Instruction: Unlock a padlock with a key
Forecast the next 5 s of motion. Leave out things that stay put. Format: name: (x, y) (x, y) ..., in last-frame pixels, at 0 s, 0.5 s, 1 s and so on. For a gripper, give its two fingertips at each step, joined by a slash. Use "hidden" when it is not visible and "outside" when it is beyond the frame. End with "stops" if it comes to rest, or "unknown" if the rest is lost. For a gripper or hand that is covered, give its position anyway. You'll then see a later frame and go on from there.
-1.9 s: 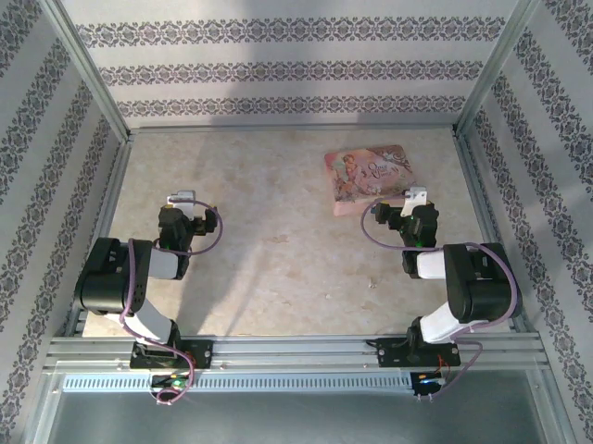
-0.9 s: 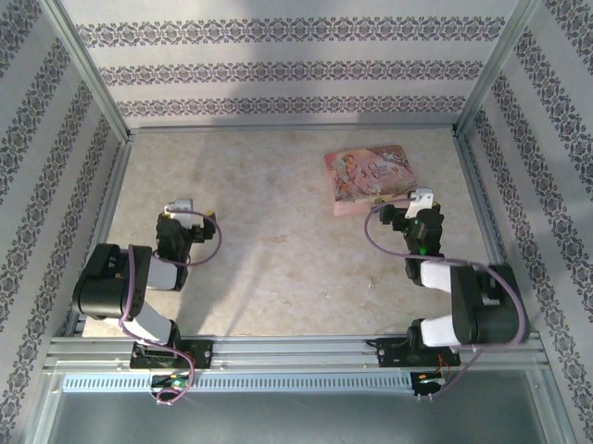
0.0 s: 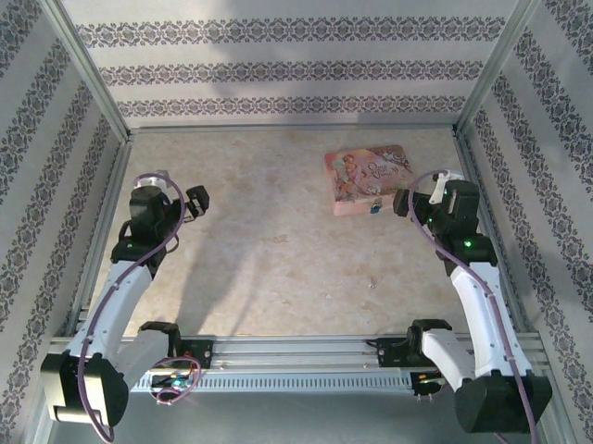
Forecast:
pink illustrated tin box: (371, 179) (371, 179) (371, 179) (371, 179) (360, 181) (335, 186) (308, 189) (284, 190) (279, 191) stops
small blue padlock: (375, 208) (375, 208) (375, 208) (375, 208) (364, 210) (336, 215) (307, 218) (282, 220) (276, 221) stops
robot's left gripper: (169, 198)/(200, 187) (213, 220)/(241, 211) (239, 233)/(265, 224) (246, 226)/(271, 216) (255, 217)/(279, 207) (254, 216)/(277, 204) (243, 208)/(265, 195) (227, 199)/(249, 183) (215, 197)/(237, 182) (220, 213)/(241, 199) (224, 214)/(244, 200)
robot's right gripper: (403, 192)/(438, 198) (406, 194)/(438, 204) (407, 180)/(433, 192) (394, 164)/(416, 175) (382, 162)/(403, 170) (355, 177)/(376, 183) (325, 186)/(347, 189) (300, 187)/(323, 188) (301, 194)/(326, 193) (351, 229)/(377, 229) (359, 269)/(378, 270)

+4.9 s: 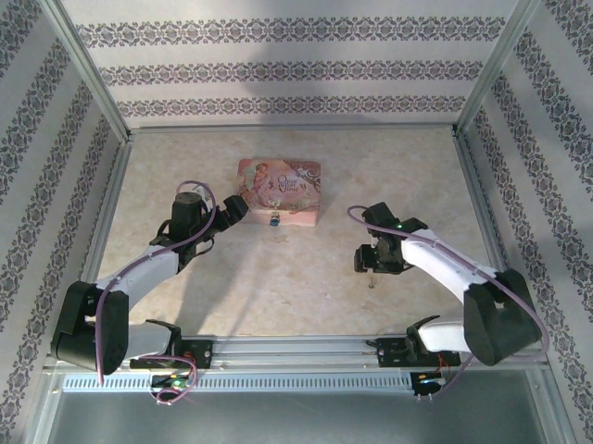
small silver key: (372, 283) (372, 283) (372, 283) hidden hidden hidden hidden hidden (322, 211) stops
robot's left gripper: (224, 214)/(244, 200) (224, 214)/(244, 200) (224, 214)/(244, 200) (224, 213)/(244, 199) (224, 212)/(245, 198) (224, 212)/(244, 198) (224, 212)/(244, 198) (250, 211)/(261, 196) (293, 197)/(300, 188) (311, 201)/(317, 195) (317, 199)/(319, 198)
robot's right gripper: (361, 266)/(381, 267) (355, 274)/(372, 274) (359, 284)/(374, 284) (362, 287)/(373, 287) (367, 287)/(371, 287) (369, 285)/(369, 285) (366, 272)/(366, 272) (345, 233)/(345, 233) (323, 212)/(323, 212) (321, 209)/(321, 209) (319, 209)/(319, 209)

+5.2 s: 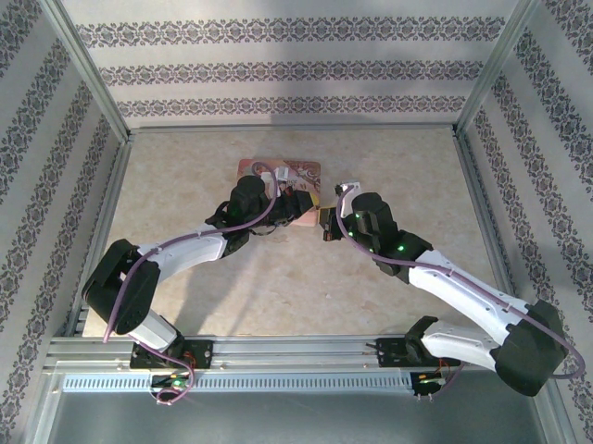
small silver key: (318, 208) (299, 184) (299, 188) (298, 191) (297, 191) (296, 192) (296, 192) (296, 192) (311, 196) (334, 207) (356, 223)
robot's left gripper: (318, 198)/(318, 198) (297, 180)/(297, 180) (296, 181)/(296, 181) (296, 183)/(296, 183) (296, 183)/(296, 183) (296, 183)/(296, 183) (296, 183)/(296, 183) (295, 183)/(297, 184) (262, 168)/(283, 176) (266, 162)/(294, 167) (289, 169)/(315, 174)
robot's right gripper: (319, 209)/(319, 209) (328, 198)/(337, 197) (302, 204)/(306, 198) (293, 199)/(296, 194) (292, 198)/(294, 195) (292, 198)/(293, 196) (293, 197)/(294, 195) (294, 196)/(294, 196) (309, 199)/(309, 199) (343, 213)/(343, 213) (361, 229)/(362, 229)

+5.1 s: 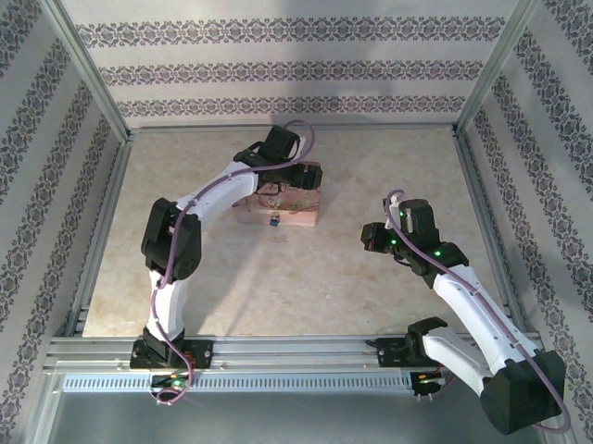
pink illustrated tin box: (279, 191) (280, 191) (292, 191) (295, 191) stops
small silver key: (360, 226) (362, 229) (366, 229) (363, 225) (350, 219) (324, 210) (305, 202) (293, 198) stops
robot's left gripper: (292, 171)/(318, 175) (301, 180)/(326, 186) (315, 188)/(340, 196) (321, 183)/(346, 191) (280, 185)/(308, 193) (240, 223)/(267, 229) (235, 236)/(260, 241) (244, 229)/(268, 236) (235, 222)/(258, 225) (246, 226)/(264, 229) (256, 222)/(271, 225)
robot's right gripper: (362, 230)/(362, 230) (363, 234)/(363, 235) (367, 234)/(367, 234) (366, 233)/(366, 233) (353, 221)/(354, 221) (323, 212)/(324, 213) (299, 203)/(299, 203) (292, 204)/(292, 204) stops

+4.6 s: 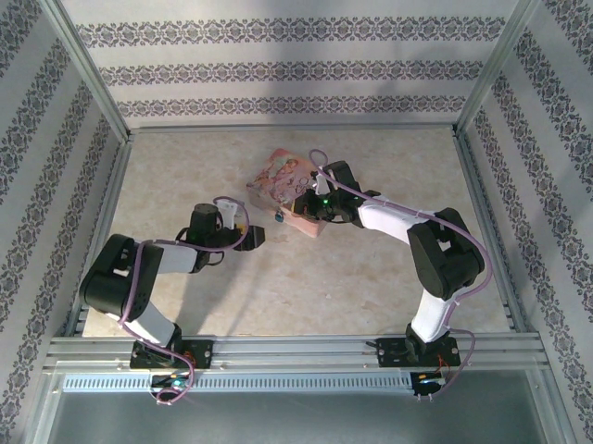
pink illustrated tin box: (297, 191) (297, 191) (297, 191) (297, 191) (297, 191) (298, 191) (299, 191) (300, 191) (302, 191) (307, 197) (312, 198)
small silver key: (292, 203) (291, 202) (291, 202) (291, 202) (291, 202) (291, 202) (291, 202) (291, 202) (292, 201) (310, 207) (317, 235)
robot's left gripper: (249, 226)/(266, 228) (258, 222)/(272, 225) (265, 219)/(277, 222) (271, 210)/(280, 213) (276, 213)/(284, 215) (278, 213)/(286, 215) (281, 213)/(287, 215) (283, 213)/(289, 214) (285, 213)/(289, 214) (297, 227)/(300, 228) (303, 230)/(306, 230)
robot's right gripper: (292, 207)/(292, 208) (291, 207)/(291, 207) (291, 207)/(291, 207) (291, 207)/(291, 207) (291, 207)/(291, 207) (291, 207)/(291, 207) (291, 207)/(291, 207) (291, 206)/(292, 207) (292, 206)/(292, 206) (312, 202)/(312, 202) (324, 248)/(325, 247)

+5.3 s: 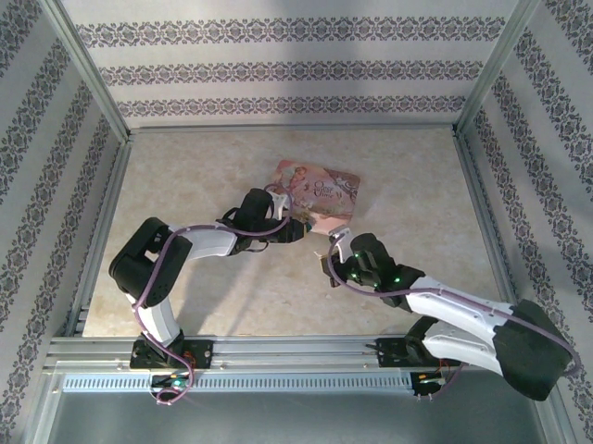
pink illustrated tin box: (315, 198) (315, 198) (315, 198) (314, 198) (305, 200) stops
small blue padlock: (309, 226) (311, 227) (309, 227) (306, 227) (296, 230) (294, 230) hidden hidden hidden hidden hidden
small silver key: (318, 255) (316, 239) (319, 221) (321, 202) (311, 203) stops
robot's left gripper: (305, 229)/(308, 229) (305, 223)/(309, 223) (285, 222)/(296, 224) (273, 228)/(291, 232) (276, 230)/(293, 235) (273, 228)/(288, 231) (280, 225)/(292, 229) (290, 229)/(301, 232) (292, 229)/(302, 232) stops
robot's right gripper: (320, 258)/(320, 258) (315, 252)/(315, 252) (325, 211)/(325, 211) (322, 198)/(322, 198) (308, 208)/(309, 208) stops

